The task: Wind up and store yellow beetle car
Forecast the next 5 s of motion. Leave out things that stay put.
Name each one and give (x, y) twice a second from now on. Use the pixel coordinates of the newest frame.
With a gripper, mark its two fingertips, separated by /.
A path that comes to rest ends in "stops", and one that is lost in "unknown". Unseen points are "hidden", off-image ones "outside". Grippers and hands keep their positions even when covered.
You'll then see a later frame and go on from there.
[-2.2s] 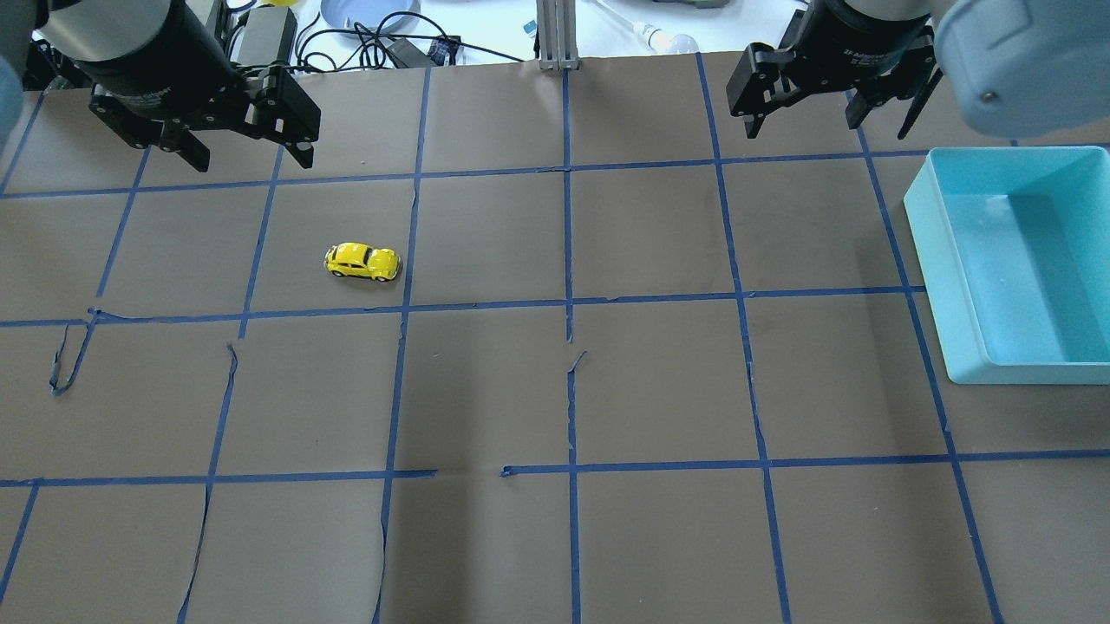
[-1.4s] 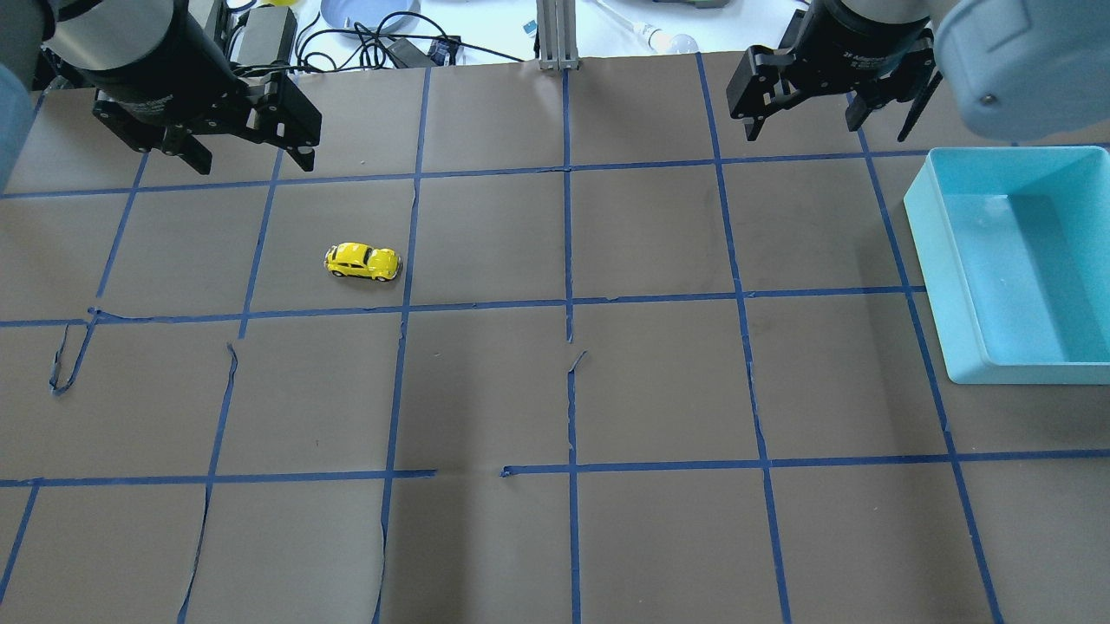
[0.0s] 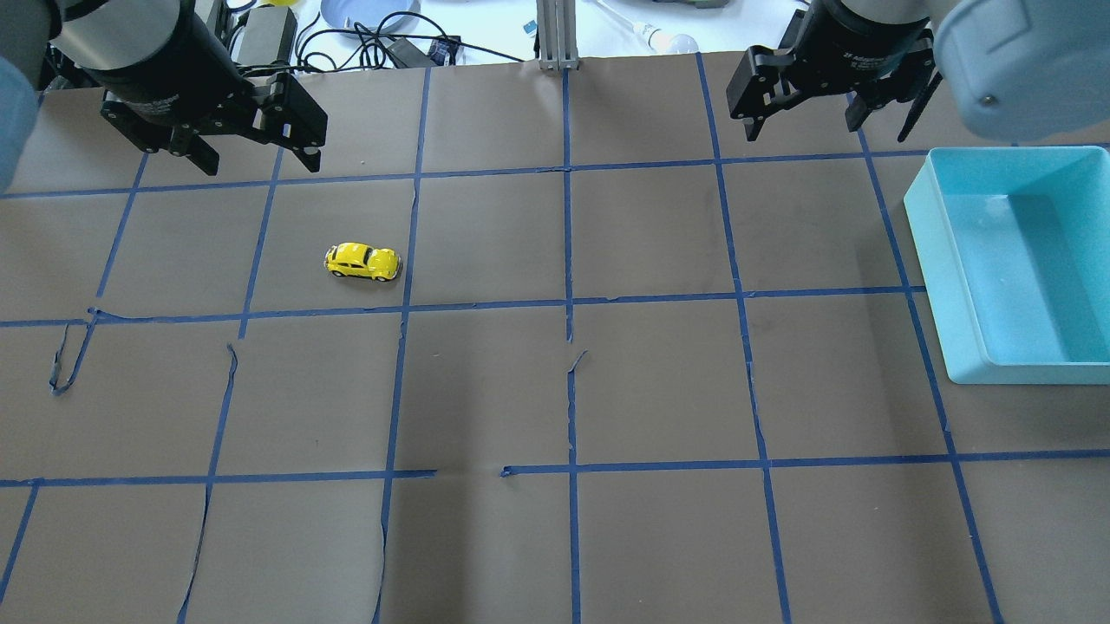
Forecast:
robot's left gripper: (221, 167)/(315, 163) (224, 169)/(317, 165) (227, 169)/(319, 166) (232, 170)/(323, 167) (231, 171)/(323, 167) (250, 172)/(336, 182) (317, 190)/(364, 234) (367, 197)/(375, 253) (374, 207)/(365, 261) (380, 223)/(369, 273) (375, 232)/(369, 280)

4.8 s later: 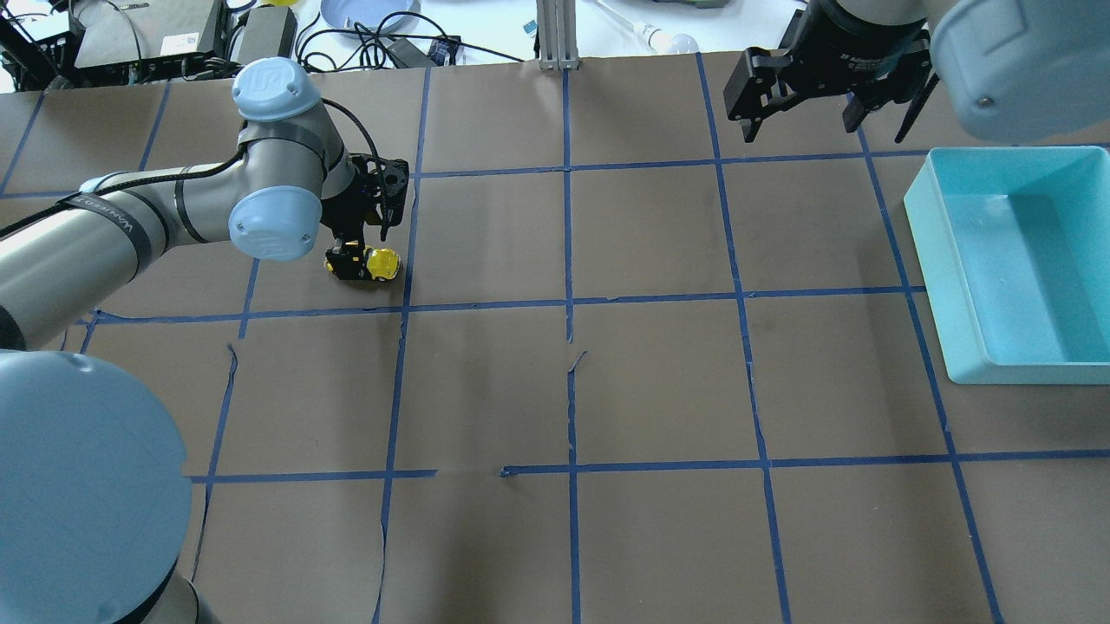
yellow toy beetle car: (363, 262) (363, 262) (363, 262) (363, 262) (363, 262) (363, 262) (360, 262) (341, 262) (322, 263) (305, 265) (324, 265)
robot's left gripper: (376, 228)/(367, 277) (375, 235)/(368, 281) (374, 236)/(367, 282) (376, 241)/(369, 283) (374, 243)/(368, 282) (371, 243)/(366, 278) (368, 247)/(364, 274) (352, 252)/(349, 276) (330, 253)/(328, 277) (307, 256)/(306, 280) (296, 249)/(294, 288)

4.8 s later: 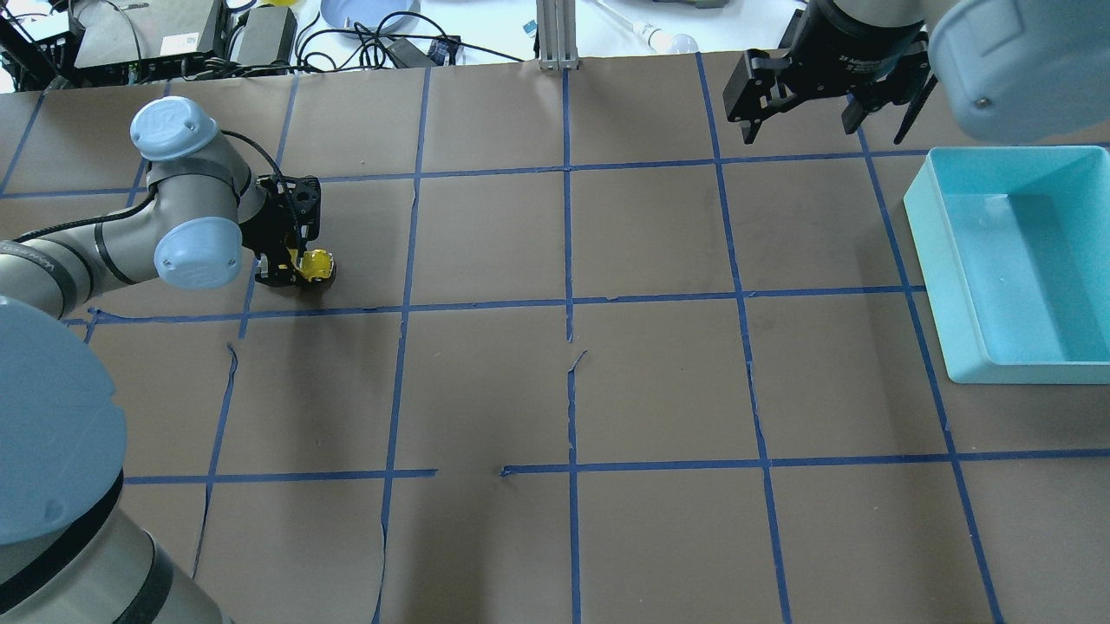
yellow toy beetle car: (297, 267) (354, 262) (464, 253) (604, 243) (706, 234) (742, 231) stops
robot's left gripper: (302, 258)/(301, 284) (293, 241)/(290, 290) (302, 230)/(302, 280) (325, 195)/(334, 246) (327, 144)/(356, 195) (293, 146)/(358, 176) (259, 176)/(343, 183) (252, 173)/(338, 177) stops
robot's right gripper: (750, 134)/(843, 126) (750, 136)/(843, 127) (750, 136)/(842, 128) (750, 136)/(843, 128) (750, 136)/(843, 128) (753, 139)/(844, 128) (789, 160)/(857, 118) (800, 185)/(829, 133) (777, 217)/(790, 166) (753, 244)/(755, 194) (752, 251)/(734, 202)

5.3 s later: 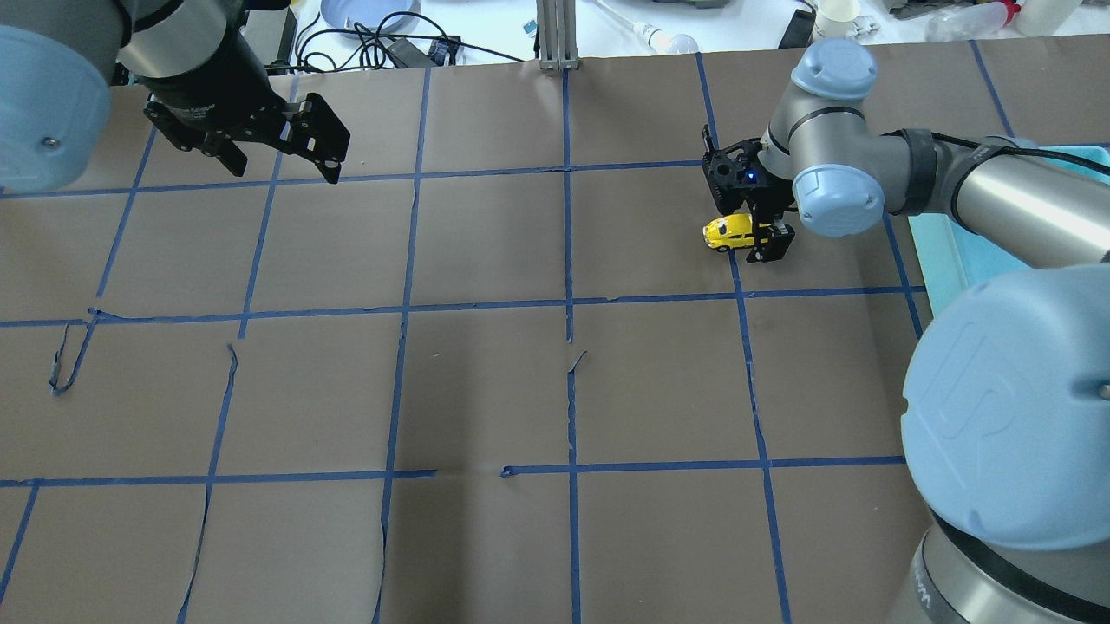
yellow toy beetle car: (742, 231) (744, 229) (756, 218) (830, 177) (971, 187) (1032, 226) (1034, 258) (1026, 271) (1017, 284) stops
robot's right gripper: (753, 256)/(735, 208) (749, 256)/(737, 213) (758, 230)/(750, 206) (829, 190)/(823, 162) (983, 198)/(978, 169) (1053, 245)/(1045, 216) (1041, 276)/(1031, 247) (1029, 290)/(1019, 263) (1022, 297)/(1013, 270) (1038, 302)/(1020, 253) (1077, 277)/(1057, 216)

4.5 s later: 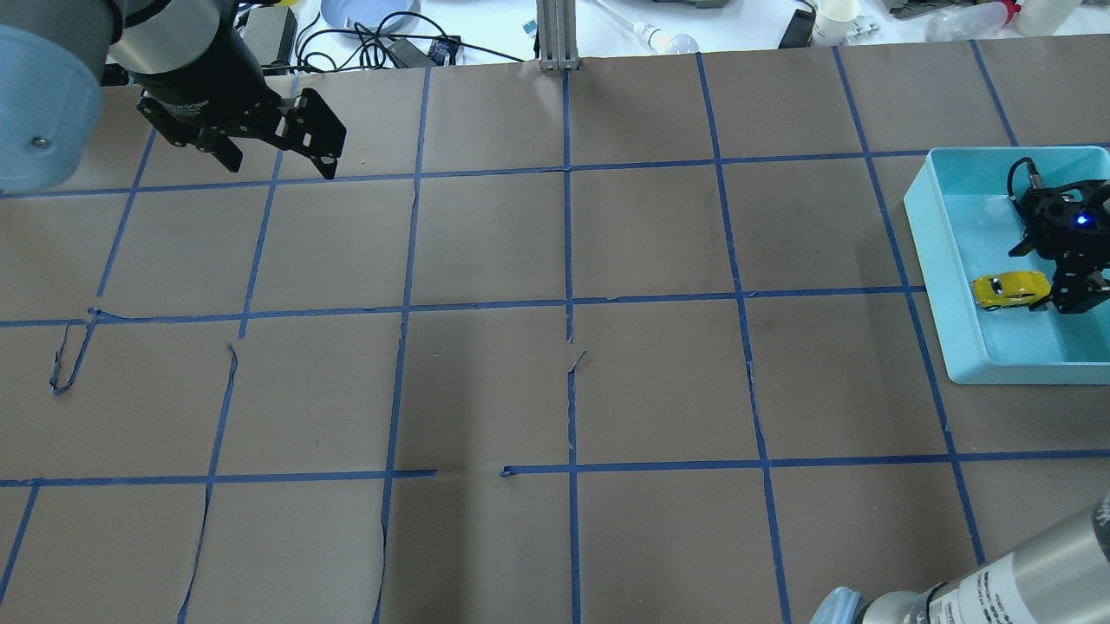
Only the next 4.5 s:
robot's right gripper: (1036, 302)/(1019, 255) (1075, 279)/(1055, 218) outside outside outside (1070, 198)/(1081, 126) (962, 193)/(991, 124) (901, 196)/(958, 141) (861, 184)/(949, 158) (833, 162)/(933, 155)

